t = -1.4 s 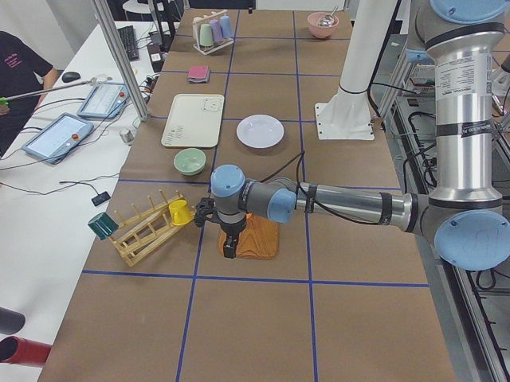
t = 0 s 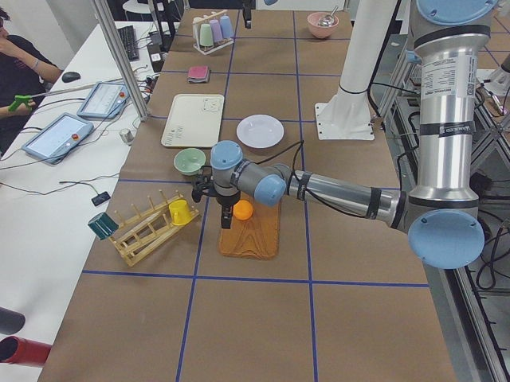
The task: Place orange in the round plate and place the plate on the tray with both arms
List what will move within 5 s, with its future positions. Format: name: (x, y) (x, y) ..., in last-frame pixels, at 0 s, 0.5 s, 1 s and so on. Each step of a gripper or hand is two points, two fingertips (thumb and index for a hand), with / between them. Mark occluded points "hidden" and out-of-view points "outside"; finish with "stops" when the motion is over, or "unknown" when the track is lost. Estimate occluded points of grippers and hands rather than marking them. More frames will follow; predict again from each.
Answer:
orange: (243, 210) (243, 210) (243, 210) (243, 210) (243, 210) (243, 210) (243, 206) (244, 198) (247, 165) (250, 133) (253, 124)
hand on the right: outside outside outside (10, 43)/(11, 36) (5, 45)/(5, 38) (1, 48)/(0, 40) (1, 48)/(0, 40) (1, 48)/(0, 40) outside outside outside
robot's left gripper: (227, 227)/(230, 204) (233, 215)/(235, 194) (233, 214)/(234, 193) (234, 213)/(235, 192) (235, 214)/(236, 194) (238, 217)/(239, 198) (240, 220)/(240, 201) (239, 208)/(240, 193) (237, 160)/(236, 147) (250, 130)/(247, 118) (256, 124)/(252, 111)
robot's right gripper: (249, 26)/(247, 24) (246, 33)/(245, 34) (241, 47)/(240, 49) (251, 64)/(251, 68) (255, 69)/(255, 74) (257, 72)/(257, 77) (258, 74)/(258, 78) (260, 78)/(260, 82) (263, 89)/(262, 93) (259, 97)/(258, 99) (263, 105)/(261, 107)

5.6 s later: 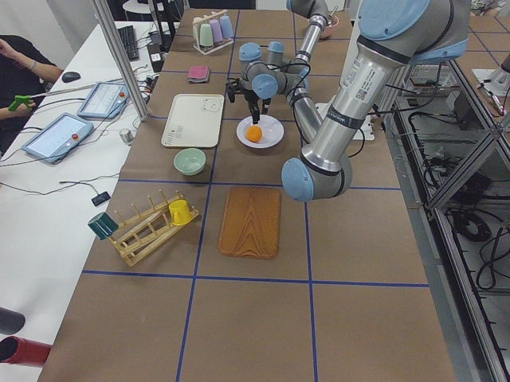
orange: (254, 134) (254, 134) (252, 137) (254, 139) (256, 142) (257, 144) (253, 141) (249, 138) (228, 128) (204, 116) (193, 111)
round white plate: (260, 131) (260, 133) (259, 135) (259, 136) (258, 136) (258, 136) (255, 133) (253, 131) (233, 122) (212, 111) (201, 107)
robot's left gripper: (255, 123)/(252, 109) (253, 124)/(250, 109) (250, 127)/(247, 111) (249, 127)/(246, 112) (249, 126)/(246, 111) (247, 127)/(245, 112) (247, 127)/(245, 112) (247, 127)/(244, 111) (242, 132)/(241, 116) (228, 148)/(231, 131) (218, 161)/(224, 144)
robot's right gripper: (265, 111)/(264, 112) (266, 115)/(264, 116) (265, 116)/(264, 117) (264, 115)/(264, 115) (263, 112)/(263, 113) (262, 112)/(262, 113) (262, 113)/(262, 113) (260, 107)/(260, 108) (248, 100)/(248, 100) (224, 90)/(225, 90) (215, 90)/(216, 90)

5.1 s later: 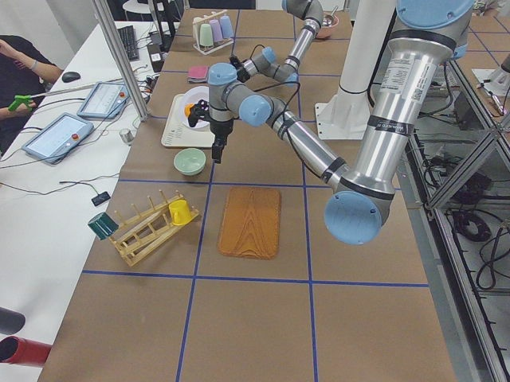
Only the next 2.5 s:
hand on the left: (29, 102)/(34, 106) (29, 102)/(34, 106) (26, 102)/(33, 106) (19, 101)/(30, 107) stops
robot's left gripper: (218, 162)/(224, 145) (217, 162)/(223, 146) (217, 163)/(223, 146) (216, 163)/(222, 146) (217, 177)/(225, 159) (223, 209)/(233, 188)
robot's right gripper: (215, 91)/(215, 91) (214, 92)/(214, 93) (212, 90)/(217, 94) (215, 79)/(221, 80) (221, 59)/(223, 53) (223, 26)/(223, 19)

